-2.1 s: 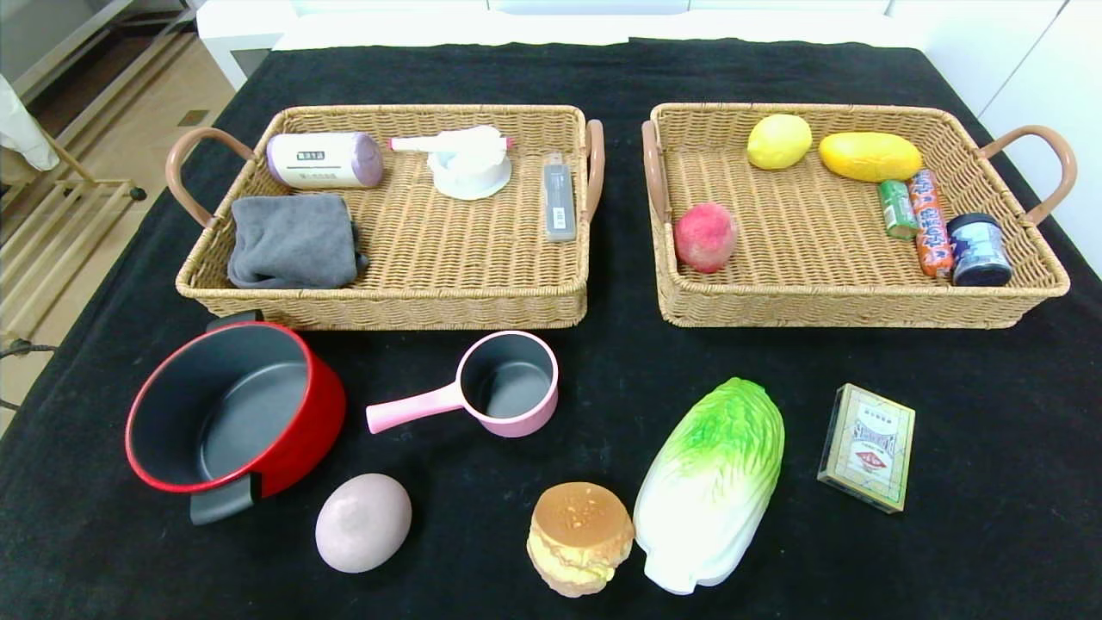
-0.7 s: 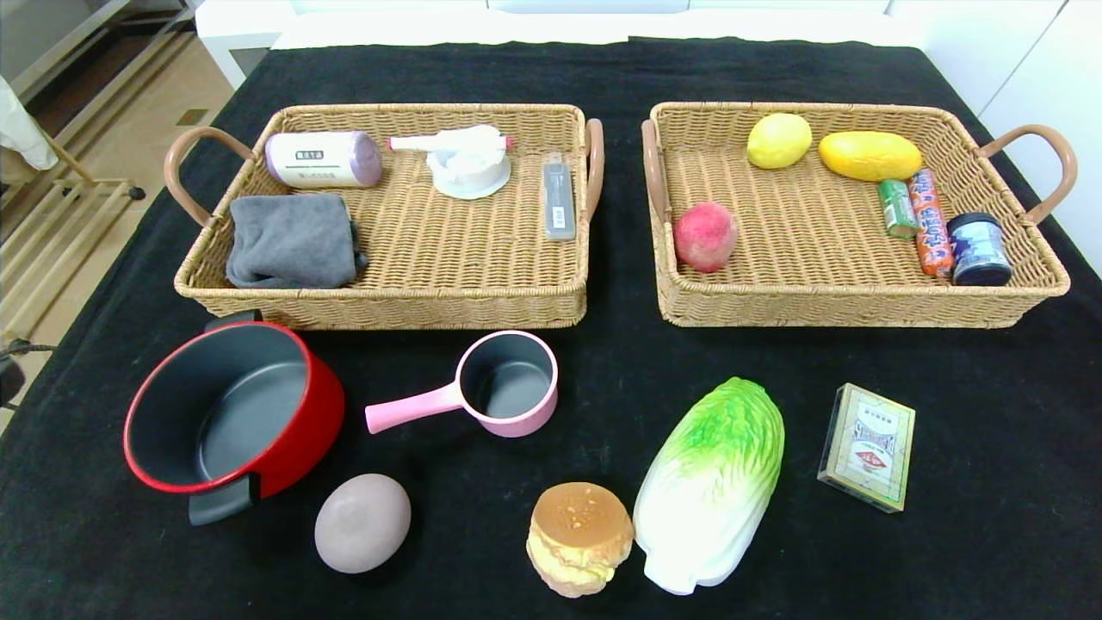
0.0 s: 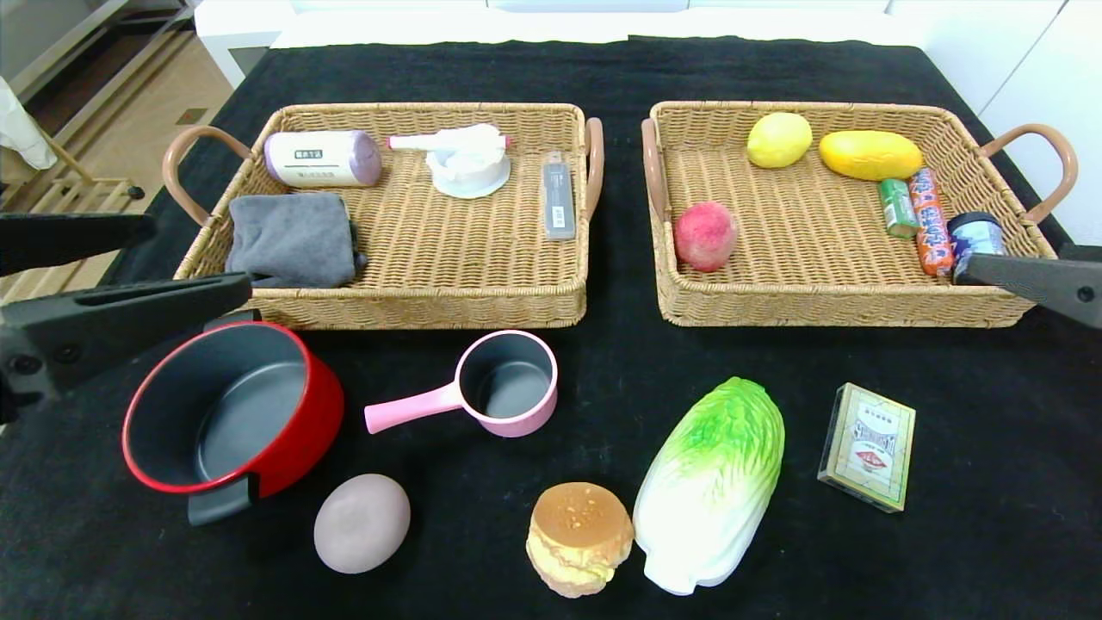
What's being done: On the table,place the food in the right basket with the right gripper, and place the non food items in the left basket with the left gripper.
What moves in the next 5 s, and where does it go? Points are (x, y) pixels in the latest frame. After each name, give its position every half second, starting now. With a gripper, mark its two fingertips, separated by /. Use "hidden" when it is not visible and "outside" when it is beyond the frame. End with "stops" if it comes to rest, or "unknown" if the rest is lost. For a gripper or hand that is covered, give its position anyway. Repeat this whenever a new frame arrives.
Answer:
left gripper: (155, 226)/(251, 286) (232, 234)/(322, 304) (269, 240)/(355, 317) (271, 246)/(356, 326) (272, 251)/(356, 335) (270, 253)/(356, 339) (271, 254)/(355, 340) (273, 257)/(357, 343) (276, 262)/(360, 348) stops
right gripper: (968, 265)/(1062, 251) (904, 289)/(1004, 268) (859, 324)/(964, 300) (831, 369)/(940, 345) (803, 414)/(916, 390) (750, 435)/(870, 411) (695, 439)/(821, 424) (682, 445)/(804, 450) (671, 451)/(795, 469) (658, 452)/(785, 478) (650, 454)/(778, 482)

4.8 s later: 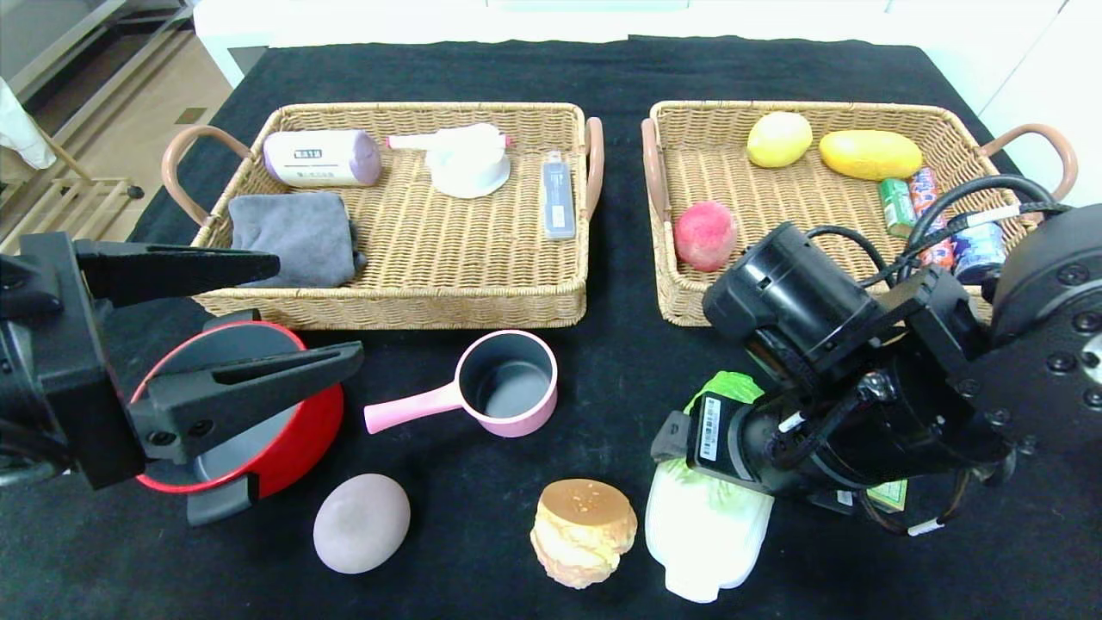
napa cabbage: (711, 487) (711, 490) (712, 492) (732, 481) (793, 439) (884, 319) (938, 213) (938, 181) (929, 160) (917, 165) (874, 205)
right gripper: (651, 453)/(780, 482) (650, 457)/(775, 482) (650, 459)/(772, 480) (664, 447)/(783, 458) (712, 410)/(821, 406) (803, 306)/(903, 300) (862, 209)/(954, 214) (870, 178)/(961, 188) (870, 158)/(961, 171) (861, 161)/(951, 175) (858, 162)/(957, 177)

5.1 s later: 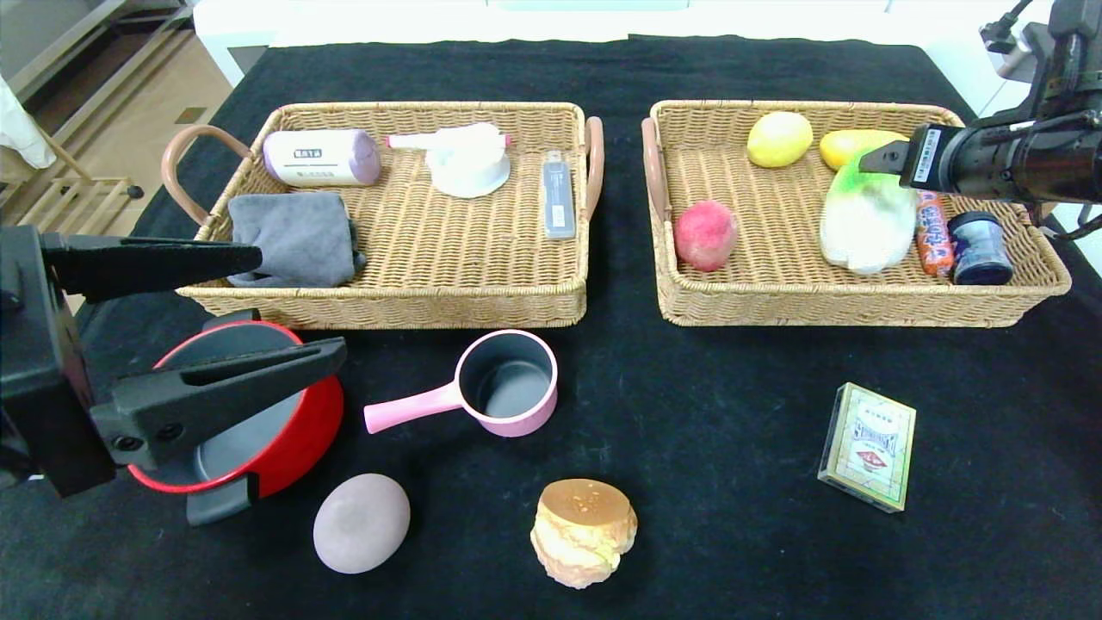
left gripper: (262, 255)/(346, 348) (259, 254)/(343, 347) (256, 251)/(340, 346) (251, 250)/(336, 344) (250, 250)/(336, 344) (250, 250)/(335, 344) (250, 250)/(335, 344) (249, 250)/(334, 344) (245, 248)/(331, 343) stops
right gripper: (857, 162)/(957, 177) (856, 160)/(956, 175) (847, 157)/(950, 170) (820, 186)/(921, 187) (777, 259)/(853, 230) (724, 358)/(792, 290) (672, 457)/(731, 350) (620, 545)/(672, 407) (567, 593)/(623, 450) (539, 606)/(600, 468) (521, 601)/(588, 473)

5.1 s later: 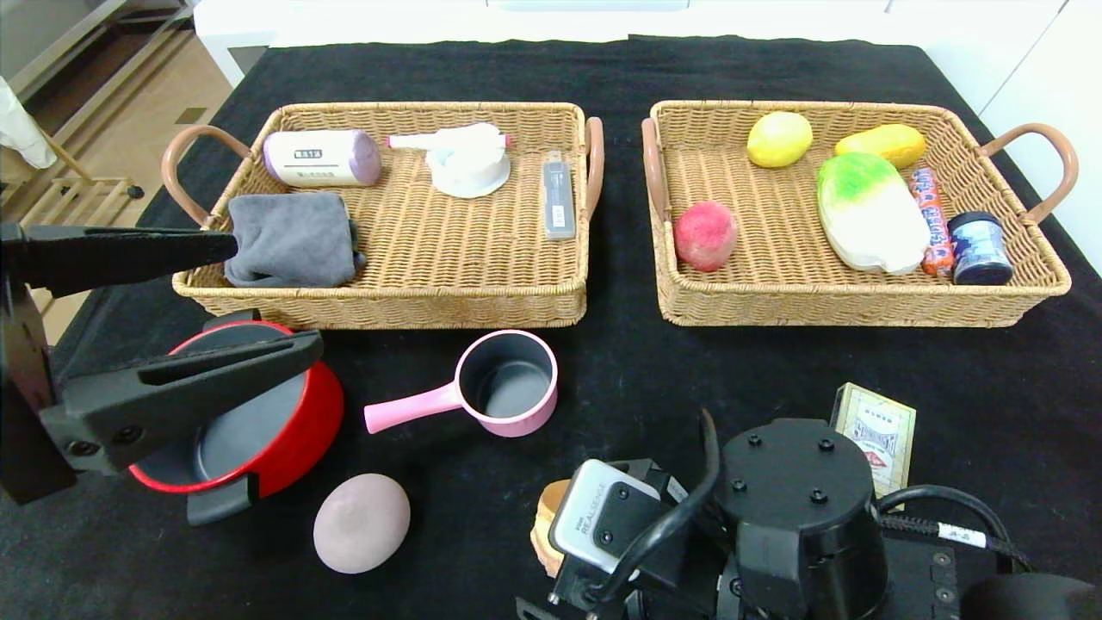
toy hamburger: (584, 532) (583, 532) (573, 534) (575, 525) (577, 517) (615, 437) (687, 334) (804, 225) (920, 161) (974, 161) (985, 169)
right gripper: (517, 599)/(585, 474) (512, 582)/(590, 473) (523, 561)/(577, 491) (527, 550)/(580, 484) (530, 539)/(584, 477) (569, 454)/(623, 408) (632, 346)/(691, 312) (747, 241)/(808, 219) (860, 179)/(919, 162) (918, 178)/(974, 165) (931, 183)/(988, 172)

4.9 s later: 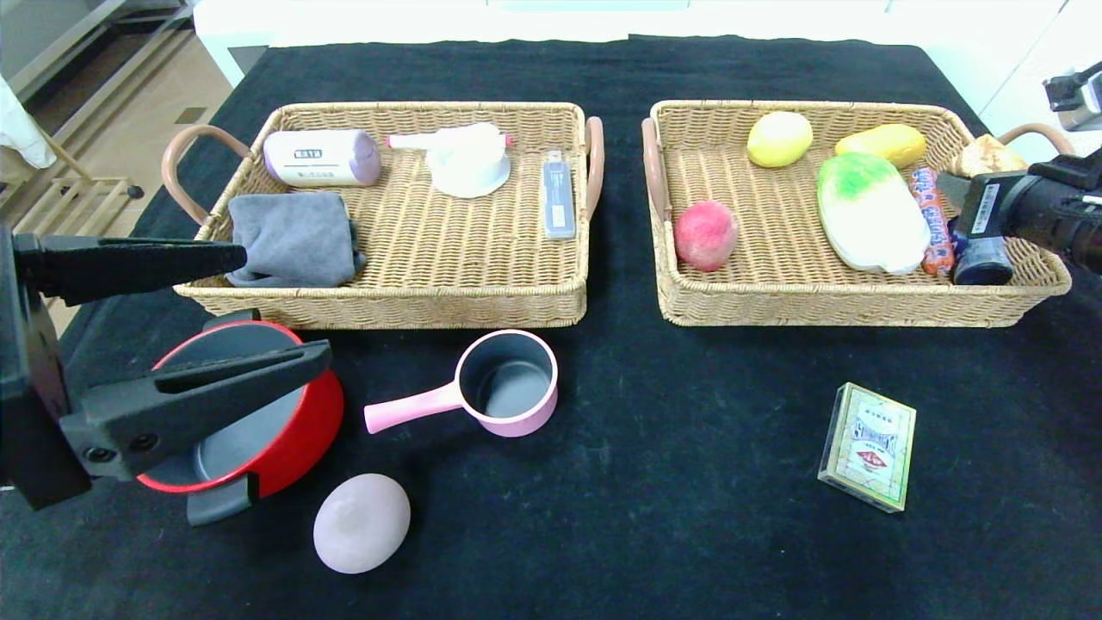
toy hamburger: (988, 167) (977, 175) (959, 239) (927, 259) stops
right gripper: (937, 181)/(990, 171) (916, 189)/(982, 175) (907, 189)/(990, 174) (907, 189)/(995, 177) (906, 205)/(998, 187) (917, 238)/(1007, 214) (913, 286)/(1003, 266) (874, 343)/(971, 339) (847, 372)/(952, 392) (826, 393)/(938, 435) (817, 410)/(928, 457)

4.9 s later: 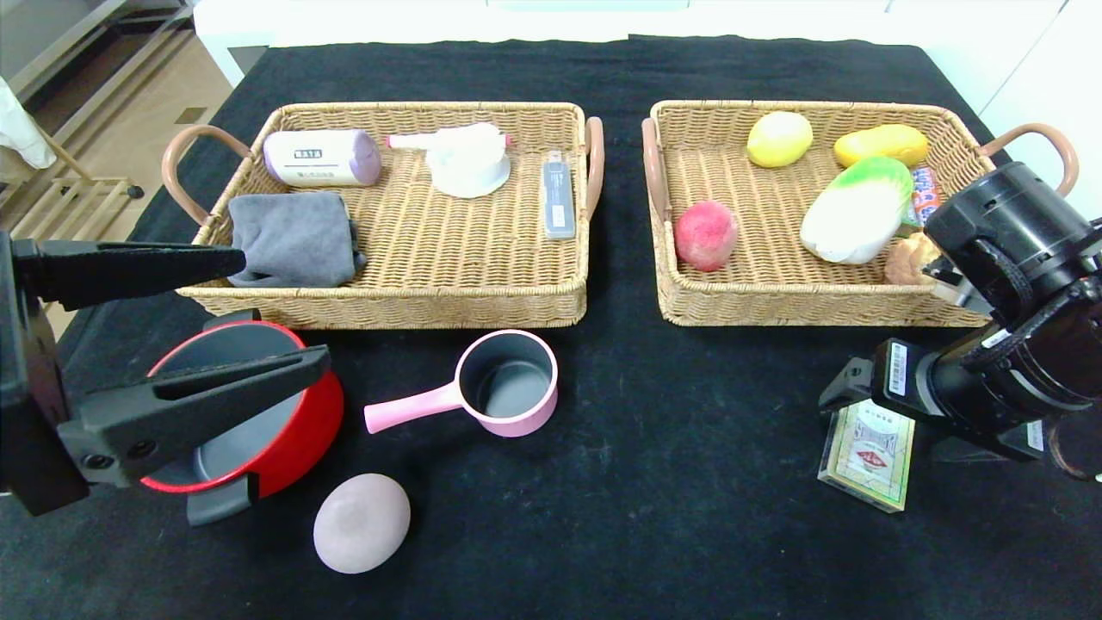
playing card box: (868, 448) (868, 448) (868, 448) (870, 449) (871, 449) (844, 418) (812, 375) (759, 304) (686, 242) (609, 186) (558, 167)
right gripper: (818, 406)/(930, 453) (814, 420)/(925, 467) (813, 424)/(923, 472) (820, 426)/(918, 465) (826, 429)/(913, 458) (804, 399)/(886, 424) (774, 358)/(852, 378) (723, 290)/(795, 305) (650, 230)/(721, 247) (571, 177)/(639, 189) (517, 164)/(582, 172)

